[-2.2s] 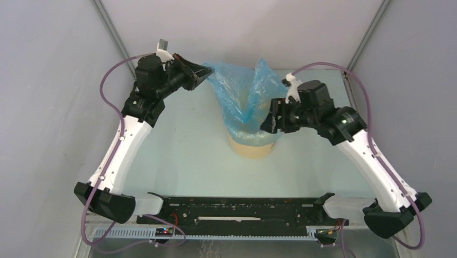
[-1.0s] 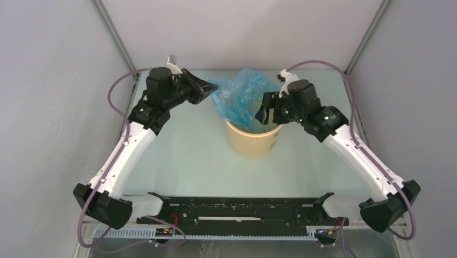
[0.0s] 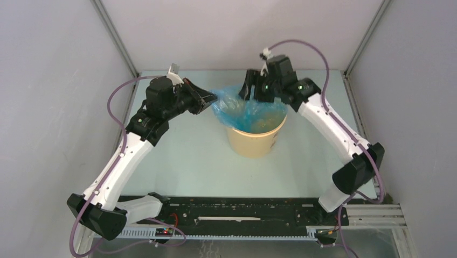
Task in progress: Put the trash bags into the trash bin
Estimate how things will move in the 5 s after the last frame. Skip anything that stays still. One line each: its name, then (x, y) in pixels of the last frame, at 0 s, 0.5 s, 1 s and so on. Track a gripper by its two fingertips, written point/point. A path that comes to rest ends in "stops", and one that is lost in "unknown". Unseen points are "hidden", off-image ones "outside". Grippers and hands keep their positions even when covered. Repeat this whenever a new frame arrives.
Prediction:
robot's left gripper: (219, 96)/(219, 96) (223, 99)/(223, 99) (221, 101)/(221, 101) (219, 100)/(219, 100) (219, 100)/(219, 100) (218, 99)/(218, 99) (215, 105)/(217, 102) (218, 110)/(221, 107) (224, 107)/(224, 107) (233, 91)/(233, 91) (234, 100)/(234, 100)
robot's right gripper: (240, 96)/(255, 97) (244, 100)/(259, 102) (253, 89)/(270, 91) (263, 107)/(276, 114) (248, 111)/(260, 118) (260, 90)/(272, 96) (250, 111)/(262, 115) (252, 110)/(262, 112) (255, 113)/(256, 113) (291, 99)/(291, 99) (282, 118)/(282, 118)

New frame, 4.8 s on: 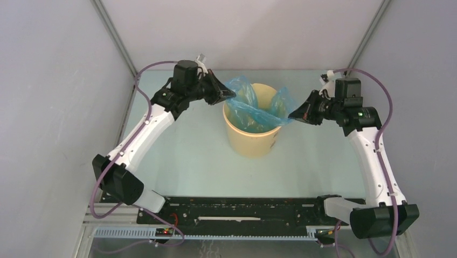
blue plastic trash bag: (258, 108) (255, 113) (253, 118) (252, 121) (252, 123) (251, 123) (251, 123) (251, 123) (253, 118) (253, 112) (255, 107)
robot's left gripper: (235, 94)/(235, 94) (226, 112)/(226, 112) (222, 120)/(222, 120) (219, 128)/(219, 128) (214, 129)/(219, 126) (198, 128)/(212, 124) (200, 115)/(215, 115) (211, 113)/(222, 114) (216, 102)/(216, 102) (215, 91)/(215, 91) (220, 93)/(220, 93)
robot's right gripper: (289, 116)/(289, 116) (286, 123)/(286, 123) (289, 133)/(291, 134) (285, 139)/(285, 139) (285, 132)/(289, 134) (288, 126)/(299, 129) (282, 113)/(295, 115) (278, 104)/(291, 104) (286, 96)/(286, 96) (285, 90)/(285, 90) (283, 89)/(283, 89)

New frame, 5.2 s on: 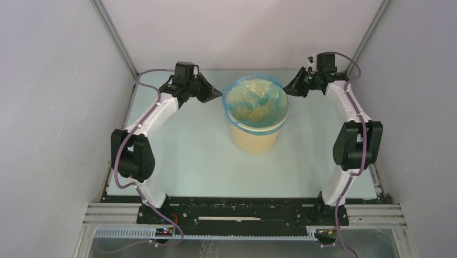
blue plastic trash bag: (256, 105) (257, 108) (256, 109) (258, 111) (258, 112) stops
robot's left gripper: (221, 94)/(221, 94) (222, 104)/(222, 104) (213, 112)/(219, 107) (208, 120)/(215, 109) (218, 120)/(223, 111) (222, 128)/(226, 121) (226, 121)/(226, 121) (226, 131)/(226, 131) (212, 137)/(219, 131) (211, 134)/(219, 126) (223, 130)/(229, 121)
robot's right gripper: (282, 91)/(282, 91) (285, 103)/(285, 103) (285, 104)/(290, 109) (291, 108)/(299, 117) (291, 113)/(299, 122) (291, 112)/(298, 121) (290, 121)/(291, 123) (287, 123)/(290, 126) (305, 97)/(319, 105) (248, 107)/(258, 105) (252, 134)/(259, 133)

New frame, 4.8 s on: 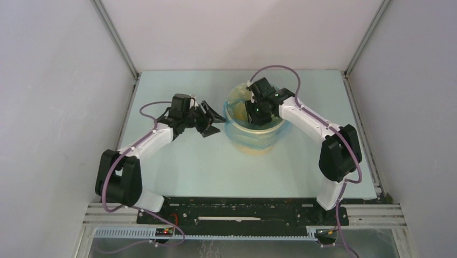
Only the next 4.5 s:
robot's left gripper: (220, 130)/(226, 121) (226, 132)/(231, 123) (225, 136)/(232, 127) (224, 136)/(232, 128) (226, 136)/(234, 128) (227, 134)/(234, 126) (227, 135)/(234, 127) (217, 135)/(228, 126) (164, 96)/(182, 87) (76, 88)/(94, 80)
robot's right gripper: (250, 127)/(257, 125) (248, 131)/(256, 130) (247, 135)/(258, 133) (254, 121)/(267, 119) (249, 135)/(260, 133) (246, 135)/(258, 134) (247, 131)/(260, 130) (247, 107)/(261, 106) (295, 85)/(317, 81) (364, 79)/(385, 77)

